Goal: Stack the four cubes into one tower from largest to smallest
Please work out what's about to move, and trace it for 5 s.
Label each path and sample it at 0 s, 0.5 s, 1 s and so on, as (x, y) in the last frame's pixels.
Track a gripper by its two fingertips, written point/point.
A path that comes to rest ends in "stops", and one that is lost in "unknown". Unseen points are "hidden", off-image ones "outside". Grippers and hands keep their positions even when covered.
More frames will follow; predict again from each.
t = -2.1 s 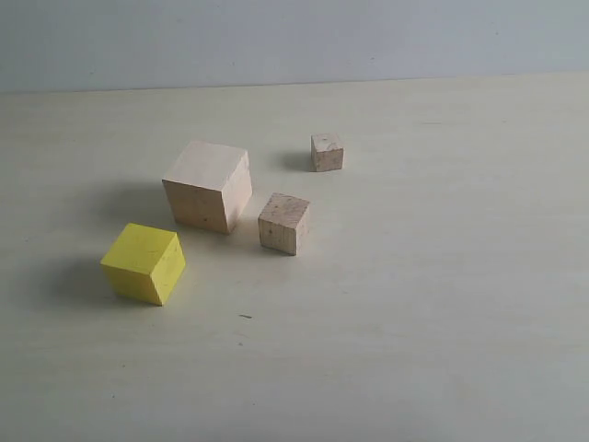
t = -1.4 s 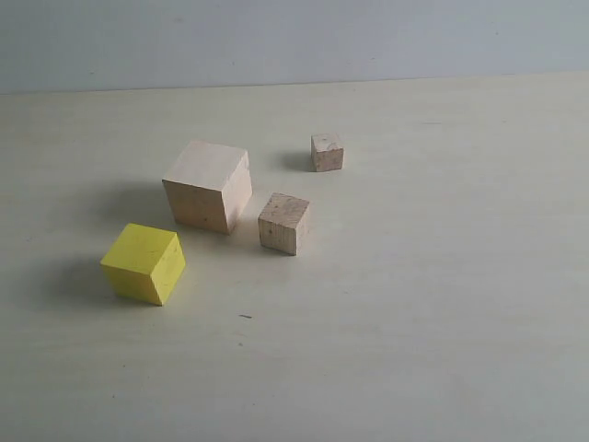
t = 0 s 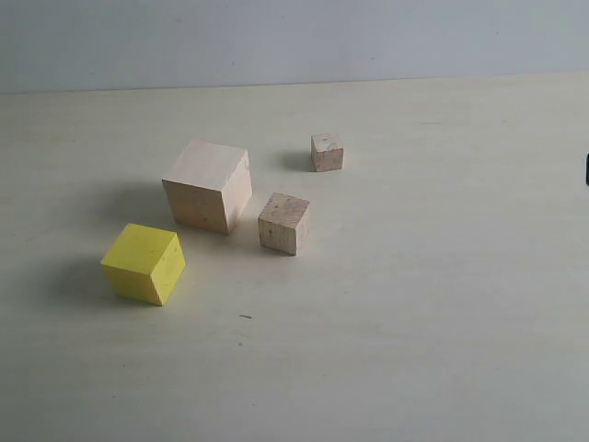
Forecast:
large wooden cube: (208, 187) (208, 187) (208, 187) (208, 187) (219, 189) (237, 192) (244, 191) (253, 192) stops
medium wooden cube: (284, 223) (284, 223) (284, 223) (284, 223) (287, 224) (290, 225) (297, 226) (306, 227) stops
robot's left gripper: outside (22, 80)/(47, 84) (103, 139)/(141, 145) (131, 125)/(173, 126) (149, 179)/(189, 182) (166, 186)/(205, 191) (176, 181)/(214, 187) (185, 182)/(223, 191) (133, 130)/(179, 143) (97, 199)/(164, 216) (110, 218)/(175, 231)
robot's right gripper: outside (571, 169)/(571, 170) (575, 168)/(575, 168) (577, 179)/(577, 179) (578, 179)/(578, 179) (578, 180)/(578, 180) (578, 181)/(578, 181) (578, 181)/(578, 181) (578, 181)/(578, 181) (579, 185)/(579, 185) (579, 185)/(580, 185)

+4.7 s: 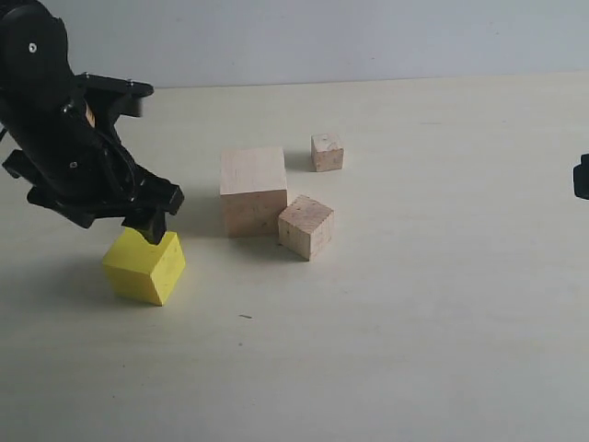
yellow cube: (144, 263) (144, 263) (144, 263) (177, 200) (211, 137) (242, 120) (252, 128) (249, 138) (245, 142) (242, 146) (245, 148)
robot's left gripper: (95, 219)/(161, 236) (112, 224)/(176, 237) (119, 256)/(174, 268) (96, 169)/(163, 168) (177, 125)/(241, 119) (223, 122)/(280, 114) (223, 120)/(278, 112) (222, 136)/(277, 130) (217, 146)/(272, 142) stops

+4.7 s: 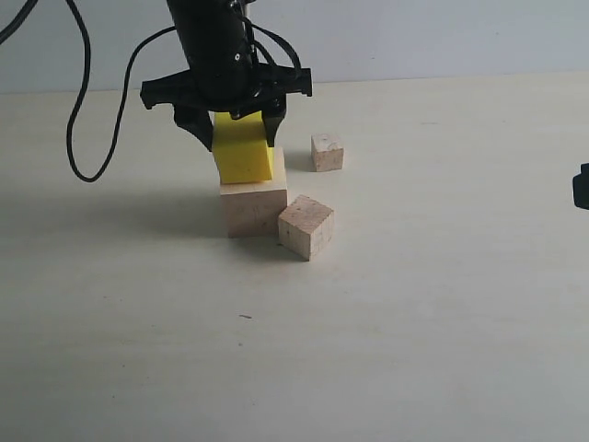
robot's left gripper: (215, 145)/(271, 141) (219, 147)/(274, 141) (211, 148)/(282, 141) (206, 120)/(280, 111) outside outside (23, 200)/(25, 201) (12, 195)/(13, 195) outside/(0, 186) stops
robot's right gripper: (579, 195)/(579, 195) (579, 195)/(579, 195) (579, 195)/(579, 195) (579, 195)/(579, 195) (556, 195)/(556, 195) (408, 199)/(417, 193) (350, 222)/(382, 186) (321, 226)/(347, 185) (295, 222)/(324, 182) (297, 242)/(327, 208) (284, 231)/(316, 203)

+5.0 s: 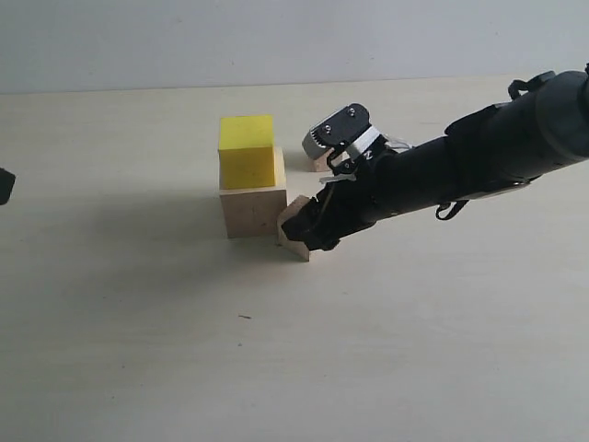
medium wooden cube: (306, 227) (324, 215) (341, 202) (268, 109) (243, 94) (241, 99) (242, 105) (244, 110) stops
robot's right gripper: (284, 231)/(316, 203) (287, 233)/(313, 211) (317, 203)/(351, 186) (232, 81)/(286, 74) (203, 77)/(260, 78) (219, 79)/(273, 79) (212, 93)/(266, 92) (214, 95)/(268, 96) (216, 103)/(269, 102) (216, 104)/(268, 104) (211, 103)/(271, 105)

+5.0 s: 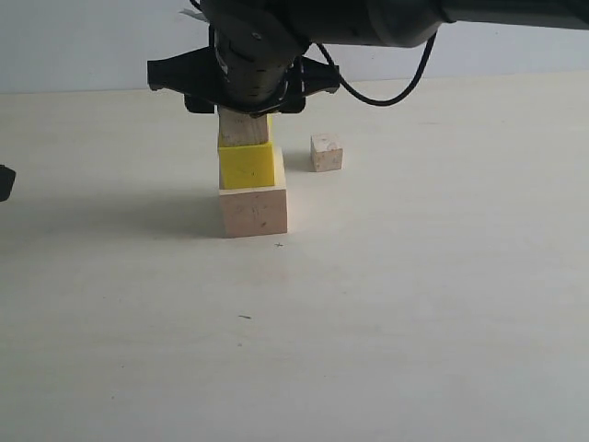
small wooden cube: (327, 152) (327, 152) (327, 152) (327, 152) (327, 152) (327, 152) (327, 152) (327, 152) (326, 152) (325, 153) (339, 143)
robot's left gripper: (2, 183)/(3, 183) (2, 183)/(3, 183) (2, 182)/(3, 183) (2, 184)/(4, 185) (12, 179)/(13, 180) stops
robot's right gripper: (211, 103)/(271, 105) (208, 85)/(275, 91) outside (383, 5)/(384, 5) (392, 75)/(393, 74) (330, 101)/(372, 100) (298, 108)/(339, 103) (305, 143)/(345, 137) (303, 146)/(343, 139) (308, 144)/(337, 140) (322, 145)/(352, 139)

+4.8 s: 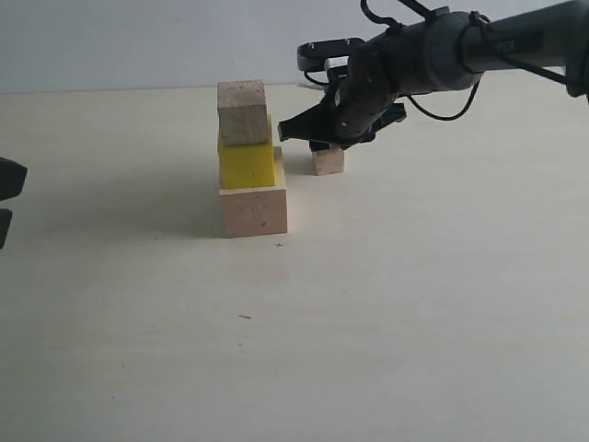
small wooden cube: (328, 156) (356, 123) (357, 89) (259, 55) (244, 65) (240, 69) (239, 70) (240, 74) (240, 78) stops
robot's right gripper: (312, 147)/(341, 143) (339, 122)/(373, 116) (338, 56)/(383, 54) (219, 35)/(270, 34) (218, 33)/(266, 31) (213, 48)/(260, 45) (211, 47)/(258, 46) (215, 49)/(262, 48) (215, 56)/(261, 55) (211, 56)/(265, 55) (202, 54)/(263, 55)

